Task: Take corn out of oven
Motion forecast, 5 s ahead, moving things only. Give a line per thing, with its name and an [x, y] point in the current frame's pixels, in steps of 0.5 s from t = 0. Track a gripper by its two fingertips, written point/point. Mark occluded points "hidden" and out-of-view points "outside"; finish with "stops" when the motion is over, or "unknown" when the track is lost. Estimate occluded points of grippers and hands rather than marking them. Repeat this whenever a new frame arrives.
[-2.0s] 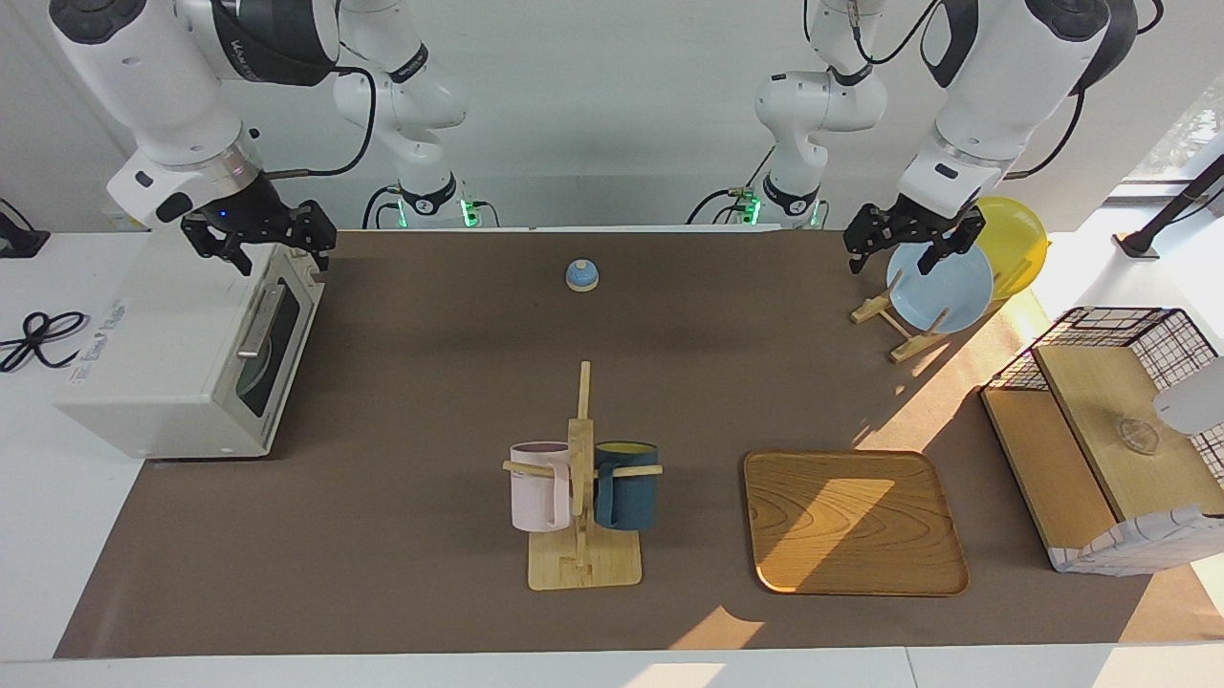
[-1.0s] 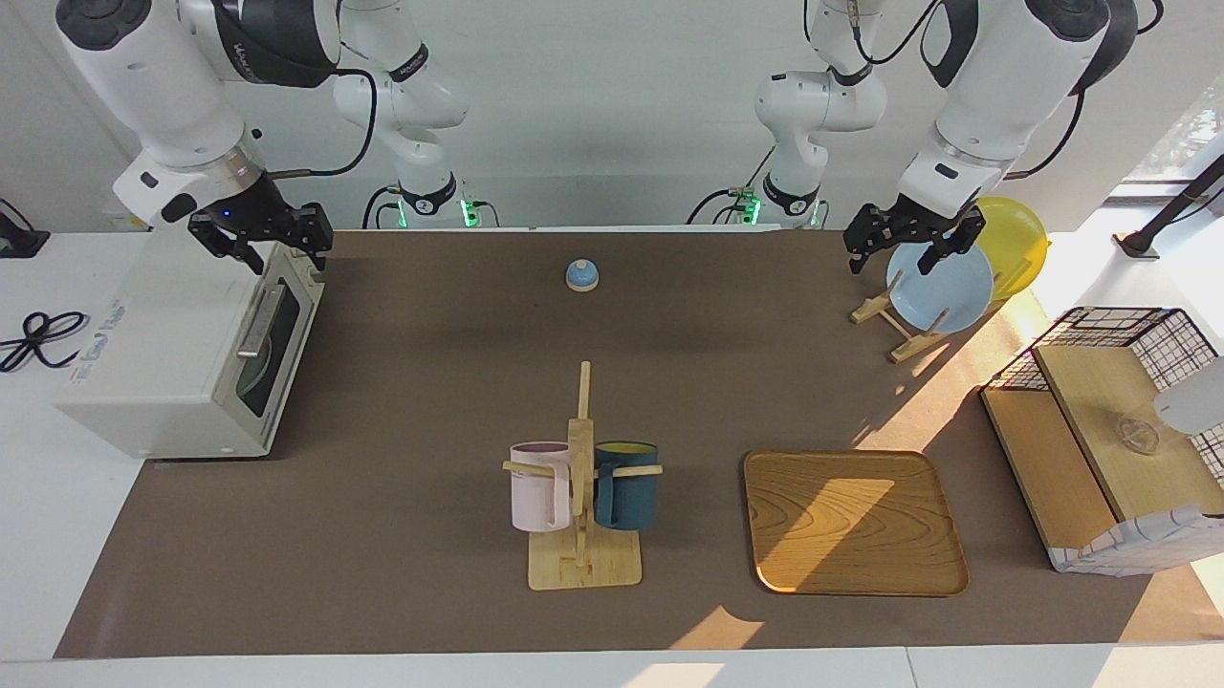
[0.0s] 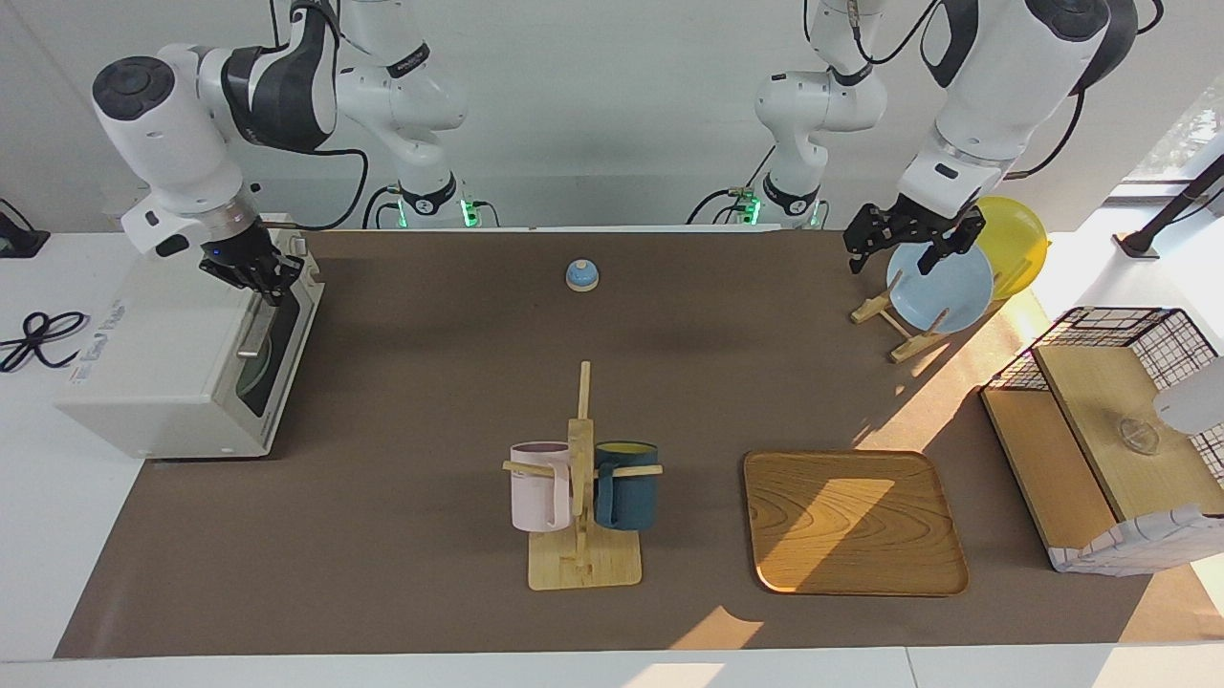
toaster oven door: [277, 355] [277, 355] [277, 355] [285, 356] [311, 364] [324, 370] [335, 376] stops
light green plate: hidden hidden hidden [245, 363] [245, 363] [256, 364] [270, 369] [270, 369] [270, 369] [271, 369] [297, 364]
yellow corn cob: hidden hidden hidden [241, 357] [242, 357] [254, 358] [274, 359] [277, 359] [277, 359] [278, 359] [299, 355]
robot's right gripper: [275, 302]/[275, 302] [261, 305]/[262, 305] [265, 306]/[266, 307] [292, 312]/[292, 312] [357, 344]/[357, 344] [385, 372]/[385, 372] [405, 384]/[405, 384] [371, 362]/[393, 365] [316, 353]/[348, 358] [325, 358]/[345, 359] [356, 351]/[359, 351]

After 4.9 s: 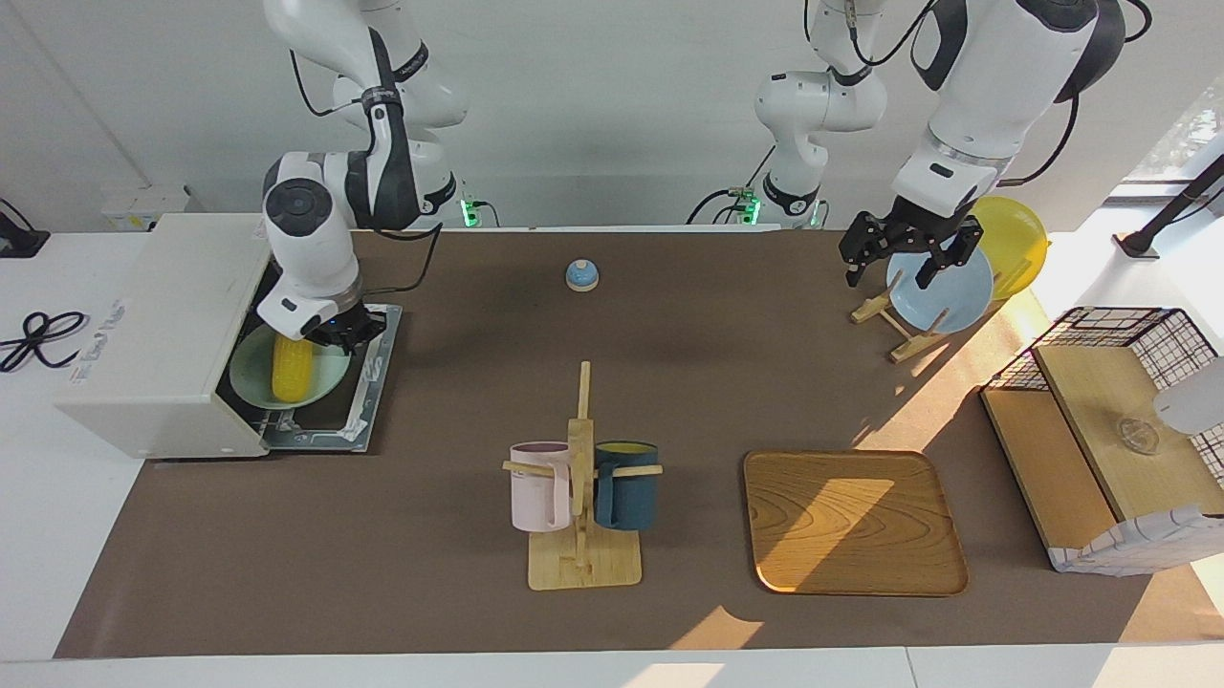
light green plate: [289, 365] [370, 356] [495, 328] [568, 358] [584, 369] stops
yellow corn cob: [293, 355] [358, 350] [483, 324] [570, 354] [573, 364] [588, 368] [591, 369] stops
robot's left gripper: [856, 282]/[921, 283] [855, 283]/[920, 284] [844, 284]/[908, 286] [845, 286]/[909, 288] [845, 288]/[910, 290] [842, 288]/[906, 290] [792, 293]/[855, 301] [640, 336]/[696, 344] [575, 367]/[626, 373] [574, 381]/[624, 385] [579, 381]/[613, 383]
robot's right gripper: [348, 352]/[351, 352] [434, 334]/[436, 334] [543, 320]/[545, 320] [618, 352]/[619, 352] [638, 362]/[639, 362] [627, 360]/[646, 360] [548, 352]/[549, 352] [458, 372]/[458, 372] [417, 382]/[418, 382] [395, 385]/[396, 385] [386, 386]/[386, 386]

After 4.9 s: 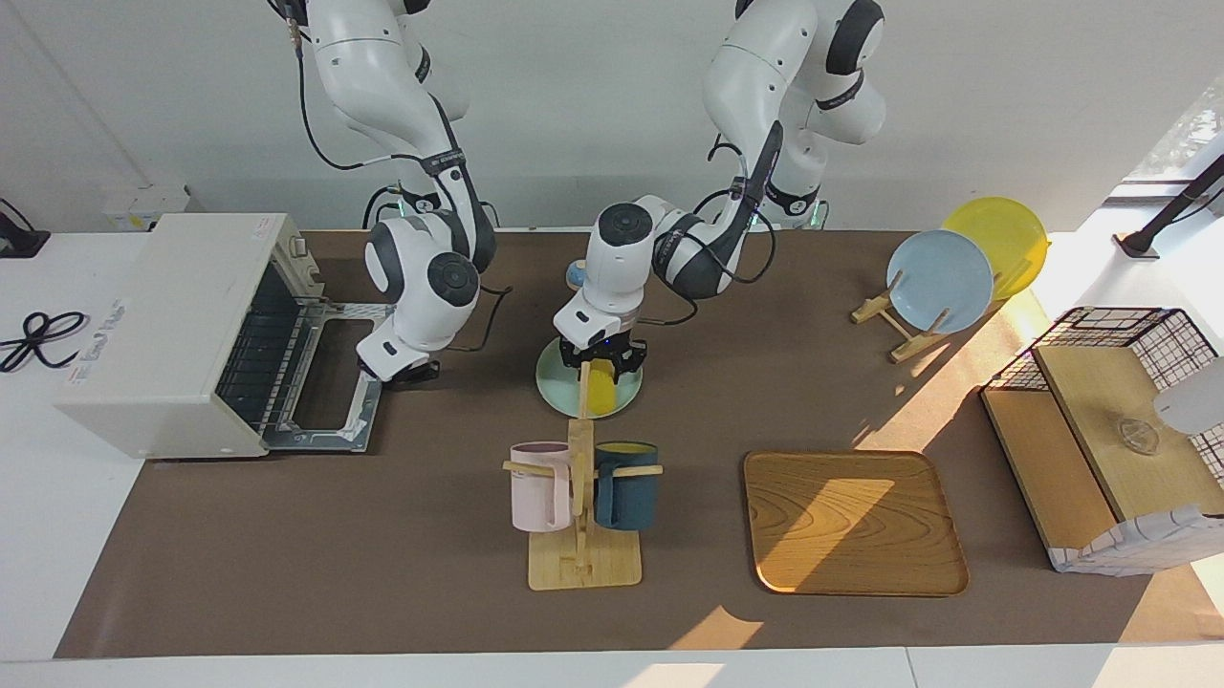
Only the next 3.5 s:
toaster oven door: [335, 376] [301, 361] [285, 357] stops
yellow corn cob: [599, 369] [620, 381] [779, 428] [863, 495] [872, 531] stops
robot's left gripper: [577, 380]/[616, 383] [598, 391]/[627, 392] [780, 433]/[814, 432] [853, 521]/[885, 519] [863, 546]/[896, 544] [854, 539]/[911, 538] [879, 482]/[943, 482] [906, 337]/[974, 335]
robot's right gripper: [386, 386]/[386, 386] [327, 349]/[328, 349] [257, 316]/[258, 316] [303, 276]/[314, 275] [287, 270]/[335, 265] [274, 265]/[343, 257] stops

